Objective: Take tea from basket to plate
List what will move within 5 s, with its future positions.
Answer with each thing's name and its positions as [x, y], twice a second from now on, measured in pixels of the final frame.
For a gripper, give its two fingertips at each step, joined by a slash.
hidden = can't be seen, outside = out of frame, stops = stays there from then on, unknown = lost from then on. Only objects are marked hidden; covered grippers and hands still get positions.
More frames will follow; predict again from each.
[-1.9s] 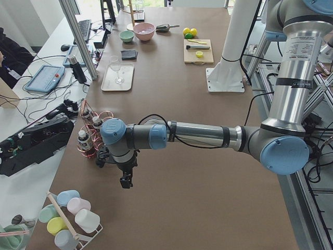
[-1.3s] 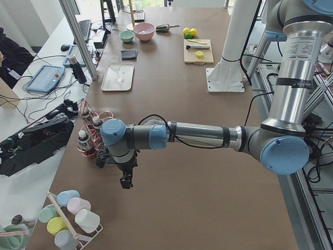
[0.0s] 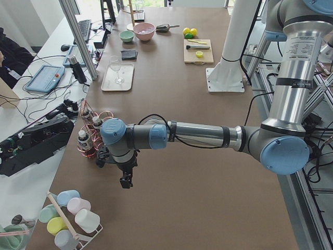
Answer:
robot's left gripper: [130, 185]/[135, 167] [130, 186]/[135, 167] [133, 187]/[138, 168] [134, 186]/[138, 167] [133, 185]/[138, 166] [132, 183]/[136, 165] [132, 182]/[137, 163] [128, 178]/[134, 160] [108, 159]/[121, 144] [87, 137]/[107, 130] [74, 123]/[95, 121]
robot's right gripper: [170, 6]/[172, 2] [170, 6]/[172, 2] [170, 6]/[173, 3] [171, 7]/[173, 3] [169, 5]/[171, 2] [169, 5]/[171, 1] [168, 4]/[170, 1] [167, 5]/[169, 2] [165, 7]/[167, 3] [163, 8]/[165, 5] [159, 10]/[162, 6]

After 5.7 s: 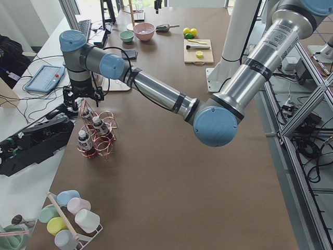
copper wire basket: [98, 132] [98, 132] [98, 132] [98, 132] [98, 130] [100, 122] [117, 105] [137, 89] [152, 80] [168, 70] [174, 67]
white-capped tea bottle: [90, 120] [90, 120] [90, 120] [90, 120] [90, 118] [92, 108] [107, 93] [127, 79] [143, 70] [160, 61] [166, 58]
white-capped tea bottle: [86, 144] [86, 144] [86, 144] [86, 144] [87, 142] [90, 133] [108, 117] [129, 101] [145, 90] [161, 79] [168, 75]
white-capped tea bottle: [102, 129] [102, 129] [102, 129] [102, 129] [103, 127] [106, 118] [122, 102] [142, 87] [158, 78] [174, 69] [179, 65]
robot's left gripper: [75, 107]/[96, 107] [79, 104]/[99, 105] [74, 103]/[92, 103] [72, 107]/[89, 107] [79, 109]/[84, 109] [79, 101]/[84, 101] [95, 80]/[100, 80] [119, 64]/[124, 64] [145, 55]/[149, 55] [164, 46]/[167, 46] [174, 42]/[177, 41]

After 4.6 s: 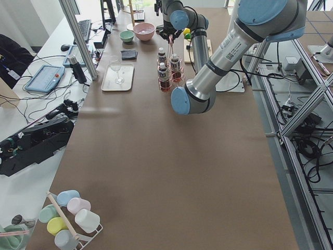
copper wire basket: [171, 69] [175, 67] [179, 65] stops
white-capped tea bottle: [162, 59] [166, 57] [171, 55] [171, 55] [172, 55] [172, 55] [172, 55] [172, 55] [172, 54] [172, 52] [172, 49]
white-capped tea bottle: [164, 77] [169, 75] [174, 72] stops
white-capped tea bottle: [176, 68] [180, 65] [184, 62] stops
robot's left gripper: [166, 45]/[170, 45] [174, 42]/[177, 41] stops
robot's right gripper: [158, 16]/[161, 11] [158, 13]/[162, 8] [159, 20]/[162, 13] [158, 25]/[163, 20] [163, 35]/[167, 31] [162, 37]/[168, 34] [166, 44]/[171, 41] [167, 49]/[172, 45] [166, 49]/[171, 45] [169, 49]/[172, 47] [168, 46]/[171, 44]

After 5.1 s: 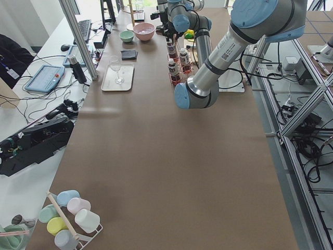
copper wire basket: [180, 65] [180, 65] [177, 64] [174, 64] [170, 63] [147, 74] [135, 94] [125, 114] [120, 121] [112, 126] [105, 129]
white-capped tea bottle: [172, 49] [168, 41] [156, 42] [143, 44] [131, 46] [124, 51] hidden hidden hidden hidden [122, 59]
white-capped tea bottle: [174, 72] [174, 72] [171, 72] [168, 72] [165, 71] [140, 83] [126, 104] [113, 126] [106, 132] [97, 137] [91, 141]
white-capped tea bottle: [185, 61] [185, 61] [182, 61] [179, 61] [175, 61] [152, 73] [141, 92] [132, 112] [126, 118] [117, 122] [111, 126]
robot's left gripper: [173, 42]/[176, 42] [173, 42]/[176, 42] [172, 41]/[175, 40] [169, 39]/[173, 38] [161, 39]/[164, 39] [145, 48]/[149, 48] [130, 69]/[134, 69] [117, 86]/[122, 87] [101, 95]/[106, 96] [92, 99]/[96, 101] [87, 102]/[92, 103]
robot's right gripper: [168, 44]/[171, 42] [166, 31]/[168, 30] [158, 23]/[160, 22] [136, 29]/[139, 28] [124, 37]/[126, 36] [120, 42]/[123, 41] [119, 47]/[121, 46] [118, 49]/[120, 48] [119, 50]/[121, 48] [123, 44]/[125, 41] [134, 28]/[134, 23]

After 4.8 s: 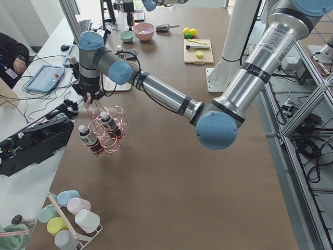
robot's left gripper: [86, 102]/[91, 103] [87, 106]/[92, 107] [85, 109]/[89, 110] [83, 110]/[88, 111] [82, 107]/[90, 109] [77, 102]/[96, 107] [77, 101]/[96, 103] [82, 105]/[99, 100] [83, 117]/[96, 105] [102, 141]/[107, 123] [127, 174]/[129, 154]
robot's right gripper: [129, 33]/[131, 29] [150, 17]/[149, 13] [165, 5]/[164, 0] [172, 3]/outside [173, 2]/outside [172, 2]/outside [169, 1]/outside [170, 1]/outside [171, 2]/outside stops

